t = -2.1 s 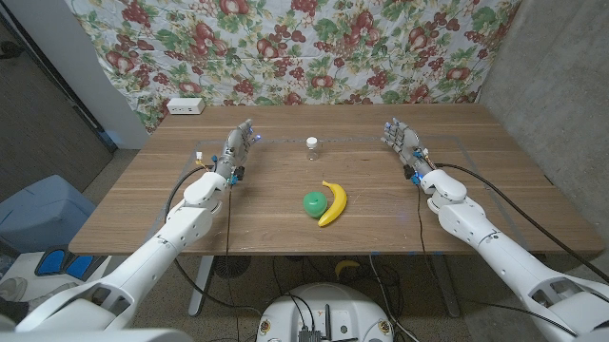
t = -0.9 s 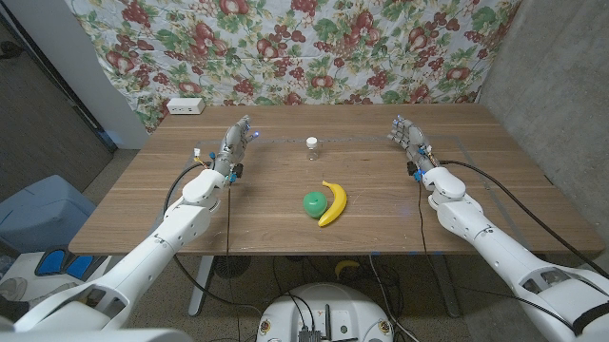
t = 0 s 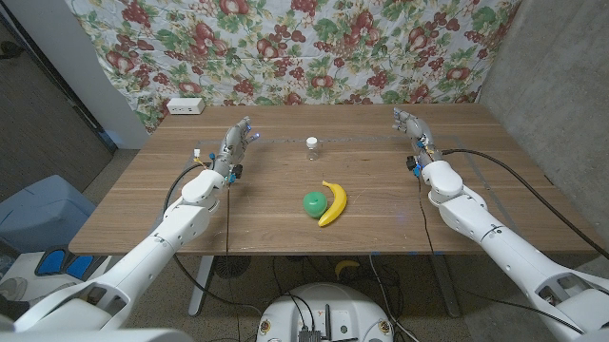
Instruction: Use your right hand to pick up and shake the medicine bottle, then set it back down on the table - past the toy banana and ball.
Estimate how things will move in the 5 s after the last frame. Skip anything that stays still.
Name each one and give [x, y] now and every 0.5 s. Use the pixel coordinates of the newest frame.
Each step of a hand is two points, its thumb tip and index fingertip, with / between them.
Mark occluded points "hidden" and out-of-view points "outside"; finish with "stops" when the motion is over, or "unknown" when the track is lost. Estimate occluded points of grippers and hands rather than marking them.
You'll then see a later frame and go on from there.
right robot hand: [393, 126]/[395, 108] [392, 121]/[391, 105] [389, 117]/[386, 102] [385, 115]/[380, 100] [379, 113]/[373, 100] [373, 111]/[366, 100] [366, 112]/[360, 102] [359, 114]/[354, 105] [352, 117]/[349, 109] [346, 120]/[344, 113] [341, 123]/[339, 115]

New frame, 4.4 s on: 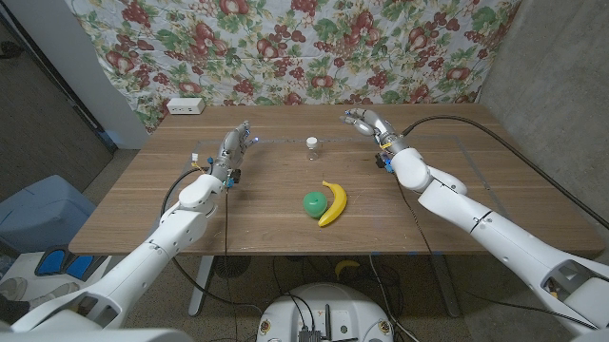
right robot hand: [346, 120]/[344, 112] [342, 122]/[340, 114] [338, 124]/[336, 116] [334, 127]/[332, 118] [331, 129]/[329, 121] [328, 132]/[327, 125] [324, 135]/[325, 128] [321, 138]/[322, 130] [317, 140]/[319, 133] [314, 144]/[315, 134] [312, 147]/[313, 136]

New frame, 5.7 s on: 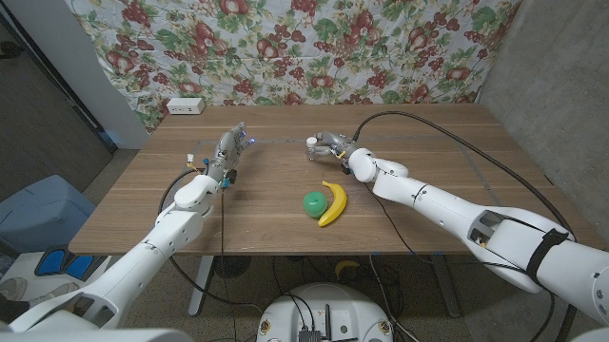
clear medicine bottle with white cap: [312, 148] [310, 149] [312, 149] [314, 148] [316, 147] [323, 141] [330, 136] [341, 132] [352, 129] [366, 127] [377, 126]
right robot hand: [310, 150]/[312, 139] [309, 151]/[310, 140] [311, 150]/[311, 140] [312, 150]/[313, 140] [314, 149]/[315, 139] [321, 144]/[322, 135] [329, 139]/[329, 130] [339, 134]/[340, 126] [350, 131]/[351, 123] [363, 128]/[365, 120] [373, 127]/[377, 120]

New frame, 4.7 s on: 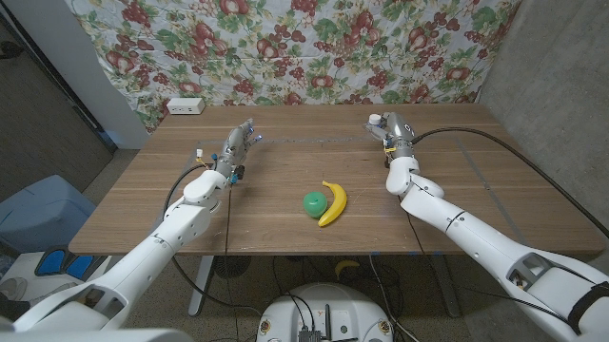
clear medicine bottle with white cap: [372, 126] [381, 126] [389, 124] [403, 123] [411, 123] [403, 123] [390, 127] [387, 130] [393, 125] [403, 120] [401, 121]
right robot hand: [368, 127]/[372, 120] [377, 127]/[381, 120] [388, 125]/[388, 118] [403, 123]/[398, 117] [412, 123]/[406, 116] [405, 123]/[398, 117] [393, 128]/[385, 121] [389, 130]/[381, 124] [395, 126]/[387, 119] [406, 123]/[397, 114] [404, 123]/[396, 115]

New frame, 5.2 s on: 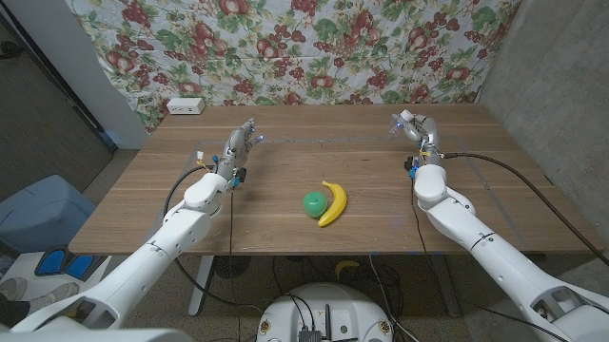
clear medicine bottle with white cap: [401, 122] [395, 124] [389, 126] [391, 125] [400, 120] [405, 116] [396, 119] [389, 121] [389, 121] [396, 117] [404, 115]
right robot hand: [403, 123]/[395, 116] [398, 125]/[389, 119] [392, 127]/[383, 121] [394, 126]/[385, 120] [402, 123]/[394, 114] [407, 120]/[400, 111] [399, 122]/[390, 115] [392, 124]/[383, 118] [391, 123]/[383, 117] [398, 120]/[391, 112] [406, 119]/[399, 109]

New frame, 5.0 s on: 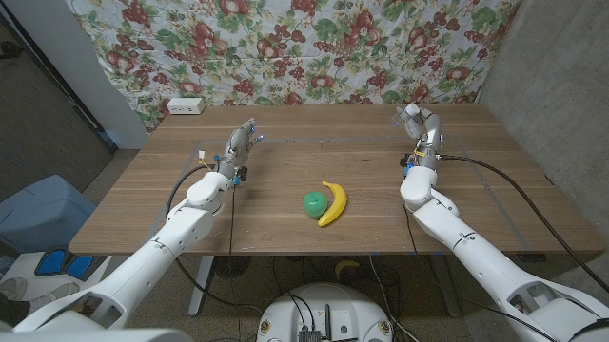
clear medicine bottle with white cap: [404, 115] [396, 117] [387, 121] [387, 121] [394, 118] [401, 115] [397, 116] [388, 120] [388, 120] [399, 115] [404, 113]
right robot hand: [406, 119]/[399, 109] [399, 120]/[390, 112] [390, 123]/[382, 117] [390, 123]/[382, 117] [397, 121]/[388, 113] [403, 118]/[395, 109] [399, 120]/[391, 111] [391, 122]/[383, 115] [391, 122]/[382, 116] [401, 118]/[393, 110] [406, 117]/[399, 107]

